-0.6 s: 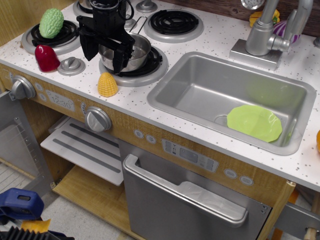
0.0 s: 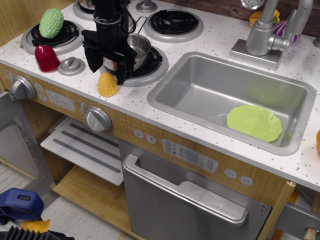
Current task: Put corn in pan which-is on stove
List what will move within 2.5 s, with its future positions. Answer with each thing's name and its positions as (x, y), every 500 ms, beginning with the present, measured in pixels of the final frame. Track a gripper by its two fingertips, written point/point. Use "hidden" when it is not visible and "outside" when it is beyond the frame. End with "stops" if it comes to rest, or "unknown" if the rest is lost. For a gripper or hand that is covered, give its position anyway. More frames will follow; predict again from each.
yellow toy corn: (107, 85) (107, 85) (107, 85) (104, 79) (89, 46) (102, 28)
black robot gripper: (94, 71)/(121, 84) (95, 76)/(121, 88) (96, 81)/(117, 90) (94, 78)/(111, 85) (79, 43)/(98, 54) (94, 25)/(110, 37)

